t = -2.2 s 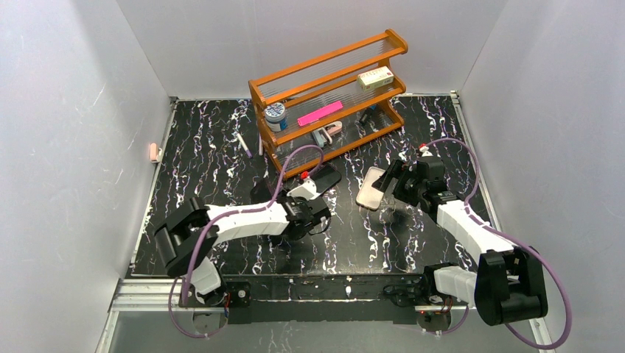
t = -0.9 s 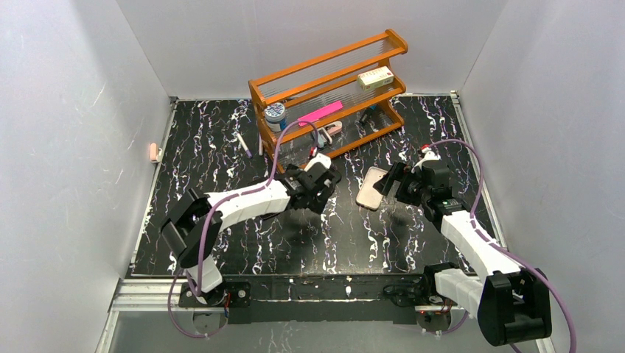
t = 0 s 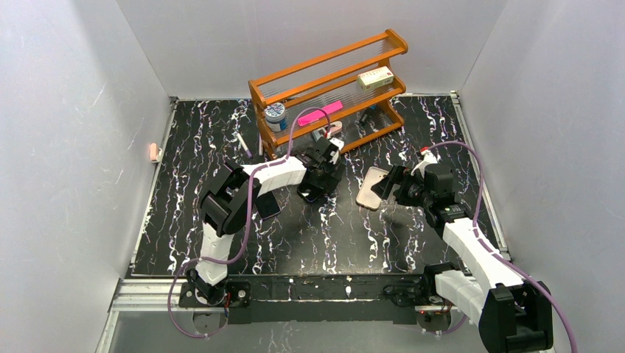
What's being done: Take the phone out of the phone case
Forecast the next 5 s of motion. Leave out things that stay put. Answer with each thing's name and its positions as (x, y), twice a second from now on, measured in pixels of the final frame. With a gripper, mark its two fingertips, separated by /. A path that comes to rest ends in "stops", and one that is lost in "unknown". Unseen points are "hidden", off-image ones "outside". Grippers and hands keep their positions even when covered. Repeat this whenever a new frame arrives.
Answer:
black smartphone: (318, 185) (318, 189) (318, 199) (325, 201) (324, 195) (331, 188) (327, 187) (324, 183) (320, 178) (313, 166) (305, 159)
black phone case: (318, 185) (318, 189) (318, 199) (325, 201) (324, 195) (331, 188) (327, 187) (324, 183) (320, 178) (313, 166) (305, 159)
robot's left gripper: (313, 179)/(332, 187) (312, 186)/(331, 191) (311, 199)/(329, 197) (316, 201)/(332, 193) (316, 202)/(331, 193) (308, 176)/(326, 171) (308, 173)/(323, 175) (320, 176)/(324, 178) (323, 177)/(324, 177) (313, 162)/(314, 161) (304, 154)/(304, 153)
robot's right gripper: (373, 187)/(394, 192) (363, 192)/(381, 197) (336, 208)/(351, 209) (322, 214)/(334, 216) (325, 209)/(326, 210) (335, 199)/(336, 199) (334, 199)/(335, 198) (332, 194)/(332, 194) (329, 190)/(329, 189) (331, 188)/(333, 181) (321, 194)/(322, 187)

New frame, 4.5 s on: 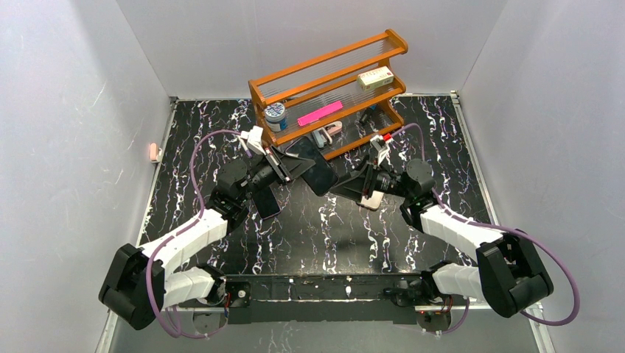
black smartphone: (312, 166) (305, 159) (301, 156) (299, 155) (298, 156) (298, 159) (298, 159) (302, 165) (305, 173) stops
black phone case: (312, 166) (305, 159) (301, 156) (299, 155) (298, 156) (298, 159) (298, 159) (302, 165) (305, 173) stops
robot's left gripper: (313, 161)/(313, 161) (304, 154)/(304, 153) (303, 155)/(303, 154) (300, 153)/(299, 152) (297, 153)/(297, 150) (300, 157)/(300, 155) (299, 160)/(299, 159) (304, 163)/(304, 163) (309, 175)/(309, 174) stops
robot's right gripper: (331, 188)/(333, 182) (321, 194)/(322, 187) (314, 182)/(315, 178) (312, 182)/(312, 181) (311, 179)/(311, 178) (310, 185)/(310, 184) (322, 183)/(324, 175) (326, 196)/(328, 180) (319, 195)/(318, 189) (321, 204)/(318, 196) (320, 204)/(317, 198)

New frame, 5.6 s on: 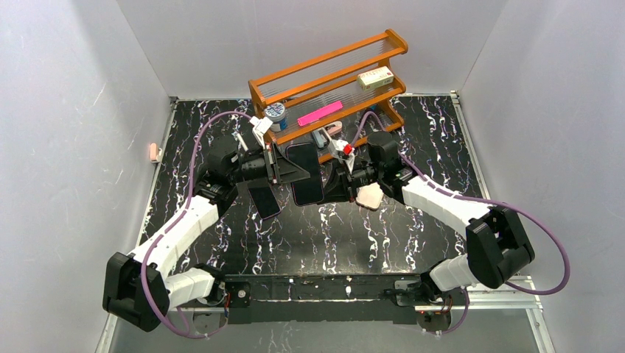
robot's right gripper: (316, 201)/(316, 201) (316, 202)/(315, 195) (318, 206)/(316, 197) (317, 202)/(316, 199) (316, 198)/(315, 195) (314, 196)/(314, 192) (315, 195)/(315, 192) (315, 191)/(315, 189) (315, 181)/(315, 178) (315, 182)/(315, 180) (318, 185)/(318, 185)

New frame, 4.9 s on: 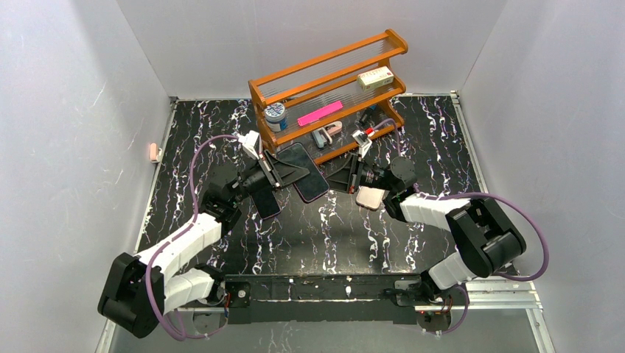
black smartphone: (303, 173) (315, 178) (325, 183) (325, 191) (323, 193) (325, 190) (325, 193) (322, 200) (317, 199) (306, 200) (302, 205)
black phone case: (303, 173) (315, 178) (325, 183) (329, 191) (329, 193) (329, 190) (332, 192) (337, 197) (334, 192) (339, 188) (348, 191)
robot's left gripper: (308, 173)/(309, 172) (299, 182)/(309, 177) (308, 186)/(329, 191) (318, 191)/(338, 203) (314, 186)/(333, 200) (324, 190)/(334, 198) (327, 197)/(329, 198) (324, 204)/(325, 204) (318, 197)/(319, 198) (311, 196)/(312, 197) (302, 205)/(303, 205)
robot's right gripper: (316, 182)/(316, 182) (325, 186)/(326, 186) (333, 192)/(334, 192) (332, 193)/(334, 194) (332, 194)/(333, 195) (333, 193)/(334, 194) (334, 196)/(335, 197) (331, 203)/(332, 204) (338, 201)/(339, 202) (344, 194)/(346, 195) (350, 199)/(351, 200)

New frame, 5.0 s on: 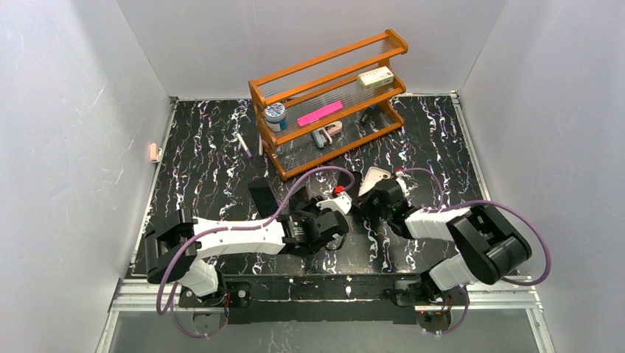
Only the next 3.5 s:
robot's left gripper: (303, 206)/(303, 206) (303, 209)/(304, 209) (301, 211)/(302, 212) (301, 217)/(305, 221) (296, 212)/(307, 224) (295, 208)/(314, 220) (226, 172)/(256, 167) (185, 180)/(214, 168)
robot's right gripper: (353, 201)/(354, 202) (356, 199)/(364, 206) (352, 197)/(368, 208) (370, 184)/(392, 193) (396, 180)/(422, 190) (417, 179)/(447, 190) (442, 178)/(474, 190) (451, 179)/(482, 192)

